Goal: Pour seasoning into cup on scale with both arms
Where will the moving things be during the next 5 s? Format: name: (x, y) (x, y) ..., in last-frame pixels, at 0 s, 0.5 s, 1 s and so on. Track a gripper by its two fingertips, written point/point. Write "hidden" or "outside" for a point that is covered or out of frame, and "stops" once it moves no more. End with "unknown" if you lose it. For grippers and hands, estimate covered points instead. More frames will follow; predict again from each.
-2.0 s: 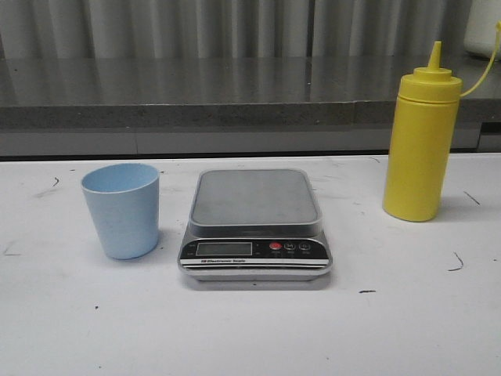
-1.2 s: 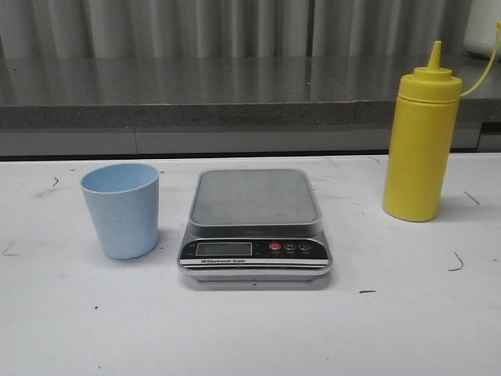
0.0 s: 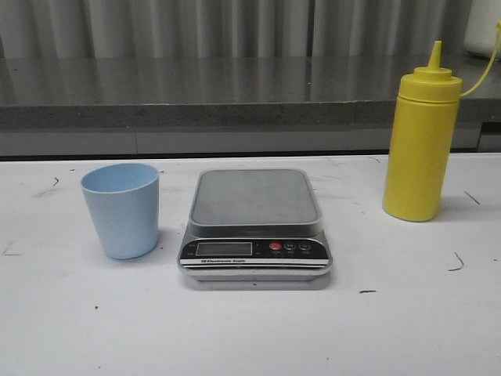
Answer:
light blue cup: (123, 210) (123, 210) (123, 210) (123, 210) (138, 194) (163, 167) (254, 117) (257, 156) (250, 156) (246, 157) (246, 157)
robot's left gripper: outside outside outside/(1, 130) (59, 176)/(102, 180) (95, 208)/(113, 208) (136, 177)/(138, 178) (234, 115)/(236, 115) (236, 154)/(238, 154) (218, 153)/(248, 158) (146, 63)/(180, 63) outside

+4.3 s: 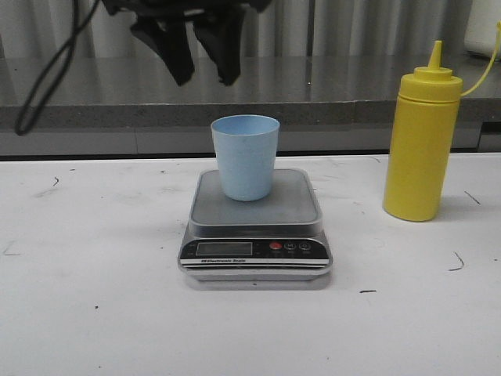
yellow squeeze bottle: (422, 141) (422, 141) (422, 141) (422, 141) (422, 141) (422, 141) (422, 141) (421, 141) (420, 137) (418, 96) (403, 66)
robot's left gripper: (197, 93)/(231, 95) (23, 54)/(61, 52) outside outside outside stops
robot's right gripper: outside outside outside outside outside (449, 152)/outside (407, 175)/(463, 169) (381, 162)/(432, 158) (373, 155)/(411, 153) (384, 121)/(422, 106) (364, 108)/(382, 78)

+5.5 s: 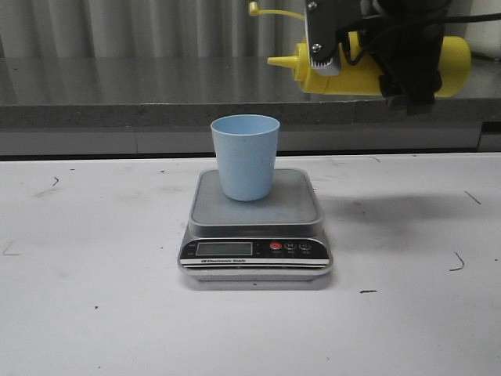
yellow squeeze bottle: (380, 66) (345, 49) (344, 46) (378, 62) (414, 77) (449, 93) (428, 132) (431, 139) stops
robot's right gripper: (383, 91)/(377, 52) (357, 60)/(337, 24) (355, 63)/(339, 24) (378, 97)/(393, 58) (433, 86)/(473, 65) (401, 119)/(439, 109) (382, 156)/(416, 148) (376, 157)/(417, 149) (394, 167)/(441, 159) (461, 175)/outside outside

